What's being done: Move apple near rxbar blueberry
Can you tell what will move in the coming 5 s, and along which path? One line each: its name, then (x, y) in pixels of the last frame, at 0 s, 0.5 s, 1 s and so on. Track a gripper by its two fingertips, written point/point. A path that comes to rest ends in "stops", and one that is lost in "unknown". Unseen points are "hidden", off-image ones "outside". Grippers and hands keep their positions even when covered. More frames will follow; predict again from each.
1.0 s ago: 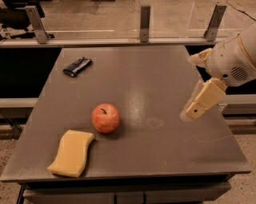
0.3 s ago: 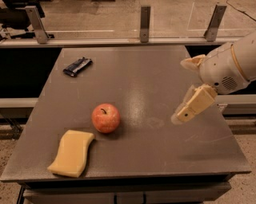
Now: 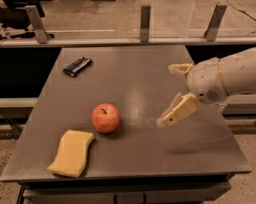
red apple: (106, 118) (106, 118) (106, 118) (106, 118) (106, 118) (106, 118) (108, 113) (116, 98) (130, 72) (131, 57) (126, 61)
robot gripper: (159, 124)/(170, 68) (139, 125)/(148, 71) (122, 129)/(126, 75) (114, 140)/(114, 85) (108, 141)/(107, 92) (102, 136)/(101, 100) (102, 127)/(102, 99) (109, 111)/(110, 85) (123, 83)/(124, 59) (123, 68)/(128, 45) (116, 70)/(124, 49)

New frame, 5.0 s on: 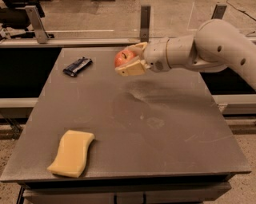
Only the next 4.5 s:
red apple: (126, 61) (124, 57) (116, 56) (103, 57) (93, 61) (88, 65) (86, 67) (85, 67) (86, 69) (86, 69)
robot gripper: (116, 70)/(124, 49) (114, 66)/(123, 46) (106, 64)/(114, 45) (94, 64)/(101, 46) (85, 69)/(92, 51) (79, 72)/(86, 55) (77, 73)/(84, 56) (76, 76)/(86, 54) (76, 83)/(95, 48) (87, 84)/(108, 49)

